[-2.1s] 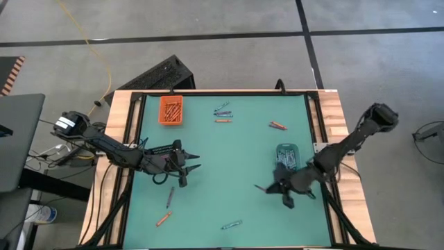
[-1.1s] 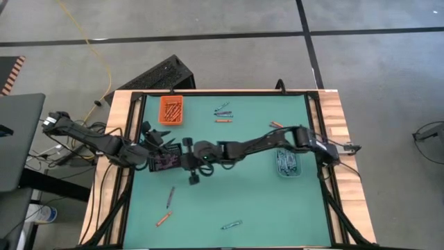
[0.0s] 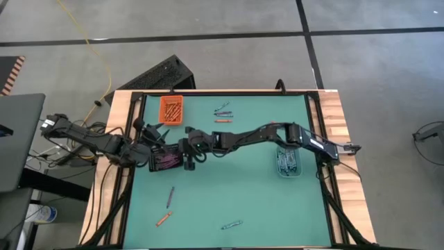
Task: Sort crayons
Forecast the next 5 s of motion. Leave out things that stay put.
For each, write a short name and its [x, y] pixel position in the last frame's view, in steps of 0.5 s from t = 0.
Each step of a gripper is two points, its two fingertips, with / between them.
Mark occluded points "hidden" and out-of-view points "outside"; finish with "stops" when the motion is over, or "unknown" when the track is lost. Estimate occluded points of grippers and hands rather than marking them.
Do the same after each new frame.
teal crayon: [225, 116] [225, 116] hidden hidden [225, 116] [225, 116] [225, 116] [226, 114] [226, 113] [256, 126] [277, 158]
robot's left gripper: [166, 124]/[170, 129] [168, 125]/[172, 131] [170, 131]/[174, 137] stops
robot's right gripper: [175, 151]/[175, 150] [181, 154]/[181, 148] [211, 124]/[212, 118] [226, 111]/[228, 107] [231, 116]/[232, 112] [230, 119]/[231, 114] [231, 120]/[232, 115] [232, 119]/[233, 117] [233, 115]/[233, 115] [255, 129]/[255, 129] [280, 160]/[280, 160]

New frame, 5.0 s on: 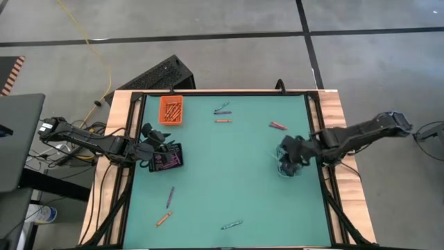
teal crayon: [277, 158] [279, 159] [282, 160] [284, 161] hidden [286, 161] stops
purple crayon: [277, 127] [277, 127] [277, 127] [277, 127] [277, 127] hidden [277, 127] [277, 127] [277, 127] [266, 126] [243, 138]
robot's right gripper: [280, 160]/[280, 160] [292, 161]/[292, 161] [291, 161]/[292, 161] [289, 162]/[294, 160] [271, 152]/[276, 147] [267, 128]/[269, 124] [274, 129]/[275, 125] [273, 130]/[274, 129] [273, 129]/[273, 129] [264, 123]/[264, 123] [236, 137]/[236, 137]

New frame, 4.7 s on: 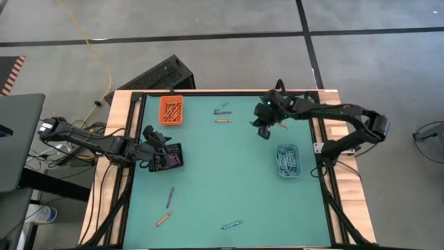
purple crayon: [256, 125] [234, 146] [213, 163] [199, 163] [193, 163] [192, 160] [193, 159] [190, 153] [187, 155] [188, 160] [190, 158]
robot's left gripper: [173, 139]/[176, 144] [178, 142]/[181, 148] [184, 149]/[185, 155] [185, 153]/[185, 160] [191, 160]/[190, 167] [198, 161]/[197, 169] [198, 163]/[198, 164] [193, 155]/[193, 156] [173, 156]/[173, 156] [167, 159]/[167, 160] [166, 155]/[167, 161]
robot's right gripper: [254, 124]/[254, 124] [227, 148]/[227, 148] [212, 163]/[212, 163] [197, 163]/[197, 163] [192, 162]/[192, 162] [192, 159]/[192, 159] [192, 159]/[192, 159] [196, 157]/[196, 150] [215, 170]/[214, 161] [215, 171]/[214, 163] [219, 177]/[218, 168]

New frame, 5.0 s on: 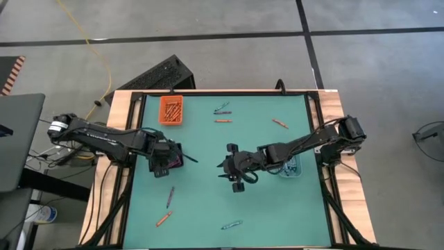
purple crayon: [190, 158] hidden [169, 154] [169, 154] [169, 154] [169, 154] [169, 154] [169, 154] [169, 154] hidden hidden
orange crayon: [280, 124] [280, 124] [280, 124] hidden [280, 124] hidden hidden [252, 126] [233, 131] [216, 141] [210, 153]
robot's left gripper: [166, 155]/[167, 161] [199, 162]/[198, 169] [183, 151]/[182, 159] [178, 146]/[178, 154] [179, 148]/[179, 155] [179, 149]/[179, 156] [179, 149]/[179, 156] [180, 150]/[179, 157] [182, 147]/[181, 154] [192, 146]/[191, 153] [207, 148]/[207, 155]
robot's right gripper: [219, 177]/[218, 168] [232, 187]/[229, 178] [239, 158]/[239, 149] [253, 123]/[256, 118] [271, 120]/[275, 116] [275, 125]/[280, 121] [275, 125]/[275, 125] [248, 124]/[248, 124] [231, 128]/[231, 128] [214, 140]/[214, 140] [208, 152]/[208, 152]

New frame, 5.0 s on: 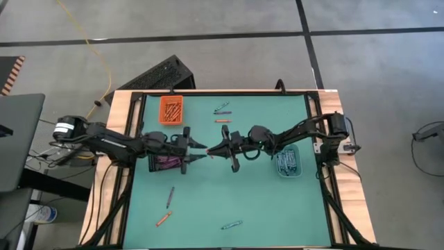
orange crayon: [210, 153] [209, 151] [208, 145] [207, 144] [207, 144] hidden [170, 110] stops
robot's left gripper: [207, 148]/[207, 155] [210, 150]/[209, 158] [212, 146]/[212, 153] [212, 146]/[212, 147] [201, 135]/[201, 135] [170, 112]/[170, 112] [166, 112]/[168, 113] [163, 107]/[166, 109] [176, 118]/[178, 121] [183, 141]/[185, 145] [182, 144]/[184, 148]
robot's right gripper: [208, 152]/[208, 152] [208, 149]/[208, 149] [207, 144]/[207, 144] [207, 143]/[207, 143] [209, 141]/[210, 133] [214, 146]/[215, 137] [215, 148]/[215, 139] [217, 138]/[219, 129] [227, 125]/[229, 116] [225, 124]/[227, 118] [230, 123]/[231, 118]

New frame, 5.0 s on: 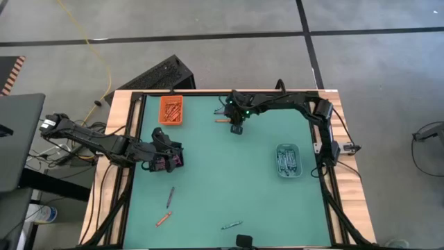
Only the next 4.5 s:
purple crayon: [223, 112] [223, 112] [223, 112] [223, 112] [225, 118] [228, 123] [230, 128] [212, 163] [200, 179] [197, 185]
robot's left gripper: [182, 144]/[184, 148] [182, 143]/[184, 147] [181, 140]/[183, 143] [181, 140]/[183, 144] [181, 140]/[183, 144] [182, 142]/[184, 146] [186, 153]/[187, 157] [182, 168]/[180, 172] [195, 176]/[194, 181] [195, 177]/[194, 182]
robot's right gripper: [230, 123]/[231, 118] [228, 112]/[229, 106] [226, 117]/[227, 109] [231, 117]/[231, 112] [231, 117]/[231, 114] [236, 118]/[236, 117] [240, 129]/[240, 129] [220, 169]/[220, 169] [199, 182]/[199, 182] [201, 187]/[201, 187]

